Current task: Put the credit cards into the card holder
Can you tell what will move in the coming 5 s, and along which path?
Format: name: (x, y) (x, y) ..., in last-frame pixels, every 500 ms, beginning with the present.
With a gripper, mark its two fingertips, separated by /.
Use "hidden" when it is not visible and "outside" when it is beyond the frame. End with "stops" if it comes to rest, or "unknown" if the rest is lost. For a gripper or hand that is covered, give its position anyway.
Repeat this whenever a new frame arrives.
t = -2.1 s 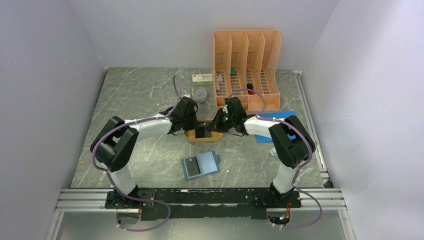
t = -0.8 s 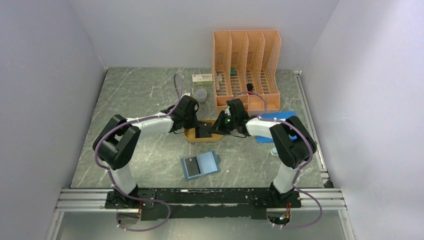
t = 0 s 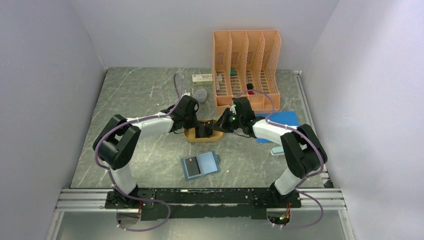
black credit card: (209, 129) (211, 126) (216, 131) (219, 165) (223, 166) (225, 166) (223, 168) (220, 168) stops
robot's left gripper: (197, 125)/(198, 124) (195, 125)/(196, 125) (186, 124)/(199, 123) (195, 156)/(206, 158) (202, 157)/(214, 159) (200, 158)/(207, 159) (203, 157)/(203, 157) stops
robot's right gripper: (212, 127)/(212, 127) (214, 126)/(214, 126) (222, 126)/(222, 126) (221, 164)/(221, 164) (227, 164)/(227, 164) (229, 164)/(229, 164) (227, 167)/(227, 167) (223, 167)/(223, 167) stops

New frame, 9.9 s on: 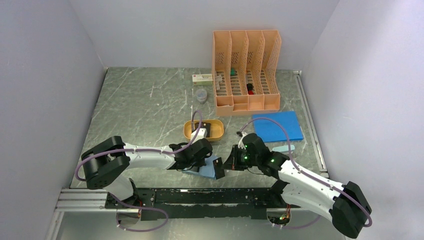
black credit card: (219, 168) (219, 168) (218, 169) (213, 168) (208, 168) (202, 167) (201, 167) (199, 168) (197, 167) (194, 166) (193, 165)
robot's left gripper: (203, 160)/(203, 160) (203, 160)/(203, 160) (203, 160)/(203, 160) (200, 160)/(203, 160) (196, 156)/(204, 157) (193, 159)/(198, 159) (184, 162)/(184, 162) (184, 161)/(184, 161) (183, 162)/(183, 162) (179, 162)/(184, 162) (174, 162)/(178, 162)
robot's right gripper: (222, 167)/(222, 167) (222, 167)/(222, 167) (221, 168)/(221, 168) (218, 168)/(218, 168) (214, 165)/(214, 165) (205, 165)/(205, 165) (206, 164)/(206, 164) (202, 164)/(202, 164) (201, 166)/(201, 166) (198, 164)/(198, 164) (196, 163)/(196, 163)

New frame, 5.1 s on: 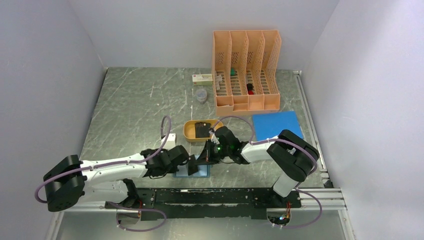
robot's right gripper: (195, 163)/(195, 163) (193, 163)/(193, 163) (194, 162)/(194, 162) (191, 162)/(191, 162) (190, 163)/(193, 164) (187, 162)/(193, 164) (188, 157)/(203, 159) (204, 151)/(221, 150) (212, 161)/(227, 160) (209, 158)/(220, 157) (221, 160)/(221, 160)

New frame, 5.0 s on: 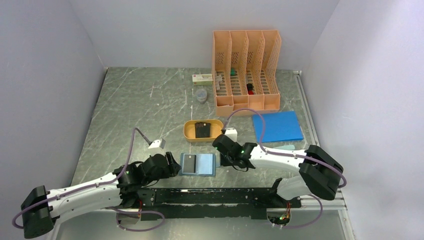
blue card holder: (198, 164) (200, 164) (202, 164) (201, 164) (191, 164) (186, 164) (184, 167) stops
robot's left gripper: (171, 167)/(180, 166) (176, 167)/(184, 166) (184, 167)/(189, 167) (184, 167)/(189, 167) (176, 162)/(183, 162) (164, 160)/(171, 158) (154, 156)/(161, 152) (151, 155)/(158, 150) (151, 153)/(158, 149) (162, 159)/(171, 156) (166, 163)/(173, 160)
robot's right gripper: (222, 160)/(222, 160) (224, 162)/(224, 162) (223, 162)/(223, 162) (214, 155)/(214, 155) (200, 152)/(201, 152) (184, 153)/(184, 153) (168, 163)/(168, 163) (157, 166)/(168, 163) (170, 157)/(179, 154) (181, 167)/(187, 164) (180, 167)/(187, 164)

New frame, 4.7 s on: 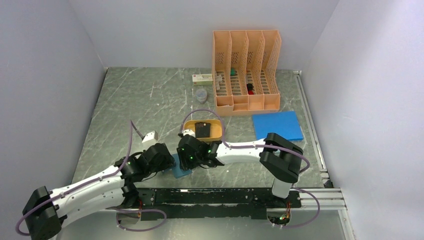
blue card holder: (181, 166) (181, 165) (182, 163) (182, 162) (182, 161) (184, 135) (201, 110) (205, 109) (205, 115) stops
robot's left gripper: (164, 161)/(173, 158) (168, 162)/(171, 162) (171, 161)/(172, 160) (173, 160)/(173, 159) (173, 159)/(174, 159) (164, 148)/(174, 143) (168, 111)/(181, 106) (182, 105)/(193, 102) (193, 113)/(203, 113) (195, 116)/(202, 115) (200, 115)/(201, 115)
robot's right gripper: (181, 167)/(187, 164) (182, 169)/(190, 165) (187, 165)/(197, 164) (184, 165)/(193, 167) (185, 167)/(188, 167) (187, 149)/(187, 149) (209, 114)/(209, 113) (219, 117)/(220, 116) (212, 121)/(213, 120) stops

